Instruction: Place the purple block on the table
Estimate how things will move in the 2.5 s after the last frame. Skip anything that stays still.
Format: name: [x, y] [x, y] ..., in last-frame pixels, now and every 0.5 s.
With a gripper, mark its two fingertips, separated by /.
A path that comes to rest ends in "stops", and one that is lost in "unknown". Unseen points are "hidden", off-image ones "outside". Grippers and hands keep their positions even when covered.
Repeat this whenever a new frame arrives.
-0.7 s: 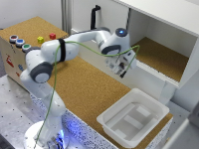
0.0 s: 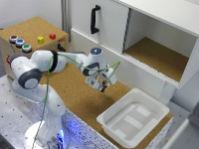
purple block: [104, 83] [105, 90] [109, 91] stops
gripper: [108, 82]/[105, 80] [108, 88]/[105, 87] [111, 88]/[108, 86] [113, 84]/[106, 79] [109, 79]/[100, 73] [109, 79]/[100, 73]

